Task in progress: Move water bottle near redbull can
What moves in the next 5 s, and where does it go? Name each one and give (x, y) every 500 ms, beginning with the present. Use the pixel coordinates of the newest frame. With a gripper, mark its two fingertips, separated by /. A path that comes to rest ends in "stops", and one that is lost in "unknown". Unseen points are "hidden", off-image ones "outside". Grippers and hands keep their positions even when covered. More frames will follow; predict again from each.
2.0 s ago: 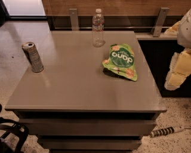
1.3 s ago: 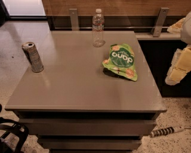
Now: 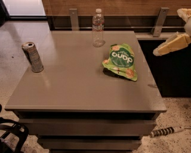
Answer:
robot gripper: (155, 53)/(178, 11) (152, 47)/(177, 8) (143, 42)/(166, 5) (129, 36)/(149, 3) (119, 33)/(138, 4) (112, 31)/(130, 5) (106, 29)/(124, 7) (102, 28)/(119, 10) (97, 28)/(114, 11) (94, 29)/(110, 13) (92, 31)/(108, 16)

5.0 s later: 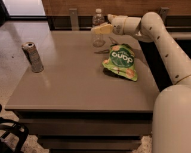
clear plastic water bottle: (98, 29) (98, 29) (98, 29) (96, 29) (94, 30) (93, 29) (92, 29) (92, 27) (86, 28) (78, 32) (67, 40)
robot gripper: (92, 31)/(108, 16) (91, 33)/(107, 17) (89, 33)/(104, 18) (88, 30)/(98, 20) (89, 28)/(94, 21) (88, 28)/(93, 21) (87, 27)/(91, 21) (86, 26)/(91, 18) (80, 28)/(86, 20) (71, 33)/(77, 24) (60, 42)/(66, 30)

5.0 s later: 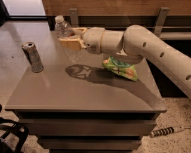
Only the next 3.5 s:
clear plastic water bottle: (67, 40) (59, 47) (53, 53) (53, 56) (53, 57) (52, 57) stops
robot gripper: (60, 42)/(66, 30) (51, 48)/(57, 36) (45, 53)/(52, 42) (45, 55)/(52, 45) (46, 57)/(52, 46) (45, 57)/(52, 46) (44, 56)/(51, 46) (43, 57)/(51, 45)

